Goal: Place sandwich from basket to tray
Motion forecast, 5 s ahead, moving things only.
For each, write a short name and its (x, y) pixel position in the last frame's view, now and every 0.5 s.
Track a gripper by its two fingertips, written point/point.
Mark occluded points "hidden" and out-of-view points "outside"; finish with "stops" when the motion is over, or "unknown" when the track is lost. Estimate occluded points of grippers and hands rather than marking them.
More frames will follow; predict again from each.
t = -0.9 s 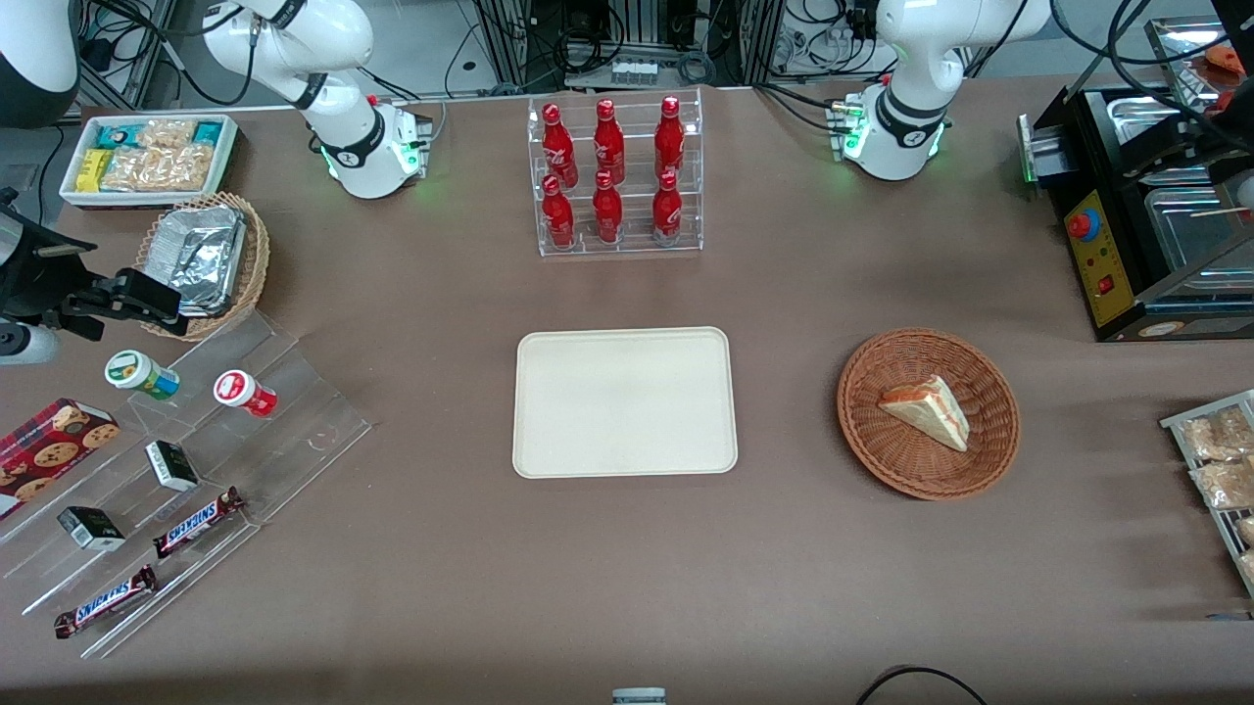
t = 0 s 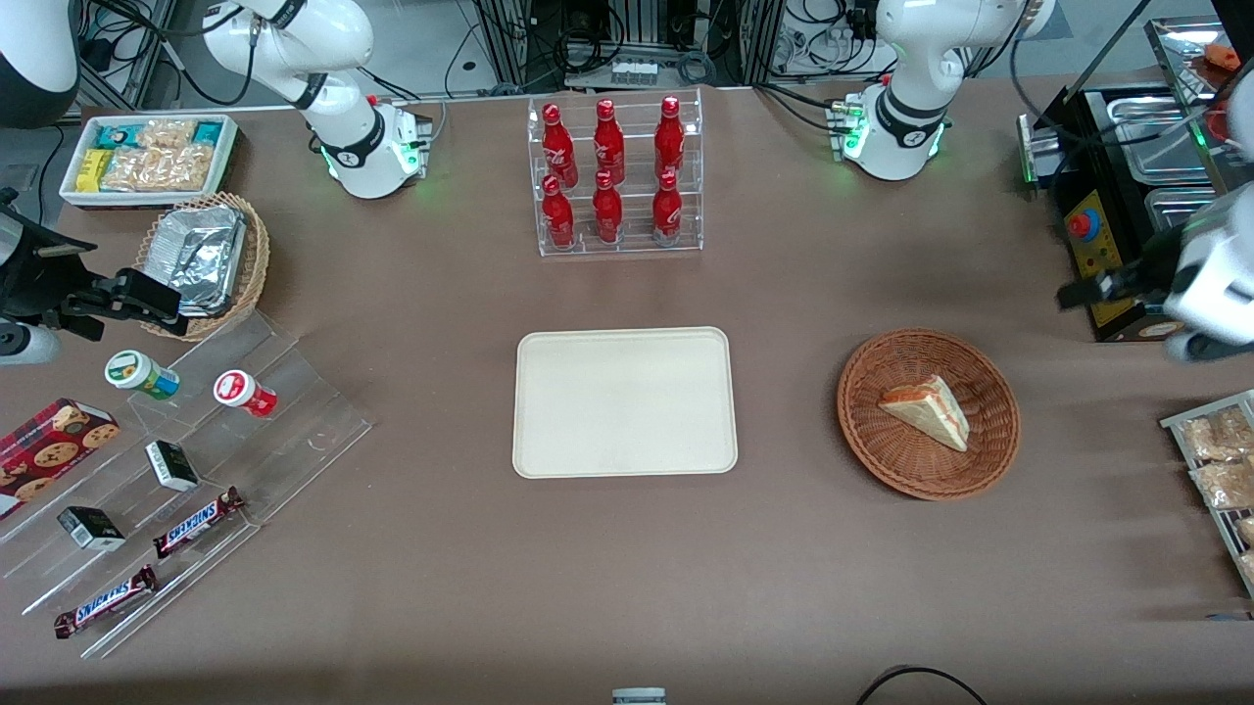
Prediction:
triangular sandwich: (929, 411) (929, 411) (929, 411) (929, 411) (929, 411) (939, 398) (951, 377) (862, 351) (731, 358) (638, 385) (629, 403)
gripper: (1066, 298)/(1138, 279) (954, 380)/(990, 337) (935, 394)/(957, 348) (922, 404)/(944, 360) (921, 405)/(937, 372) (929, 398)/(935, 386) (952, 357)/(957, 350) (852, 319)/(861, 313) (716, 313)/(725, 310) (633, 344)/(642, 343) (622, 367)/(631, 365)

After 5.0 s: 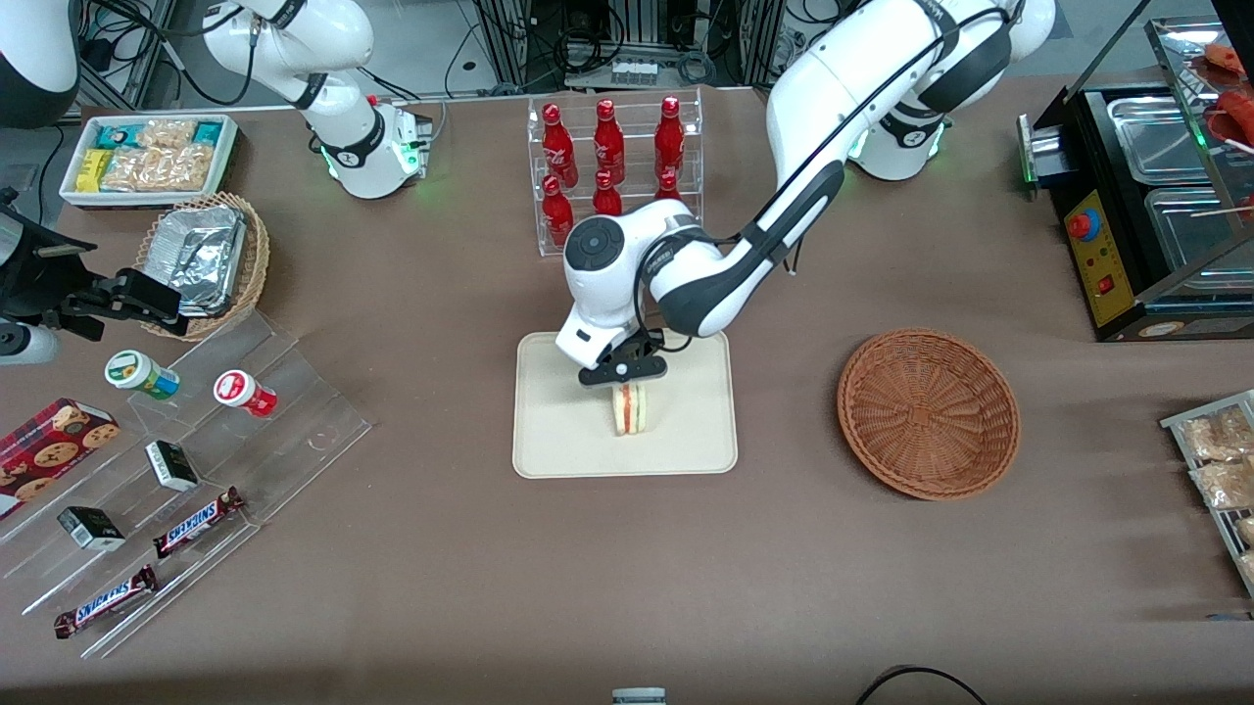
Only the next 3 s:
gripper: (623, 368)/(631, 366) (623, 383)/(633, 382) (610, 380)/(656, 368) (721, 355)/(782, 325) (891, 318)/(963, 294) (1012, 289)/(1090, 276) (1086, 249)/(1166, 245)

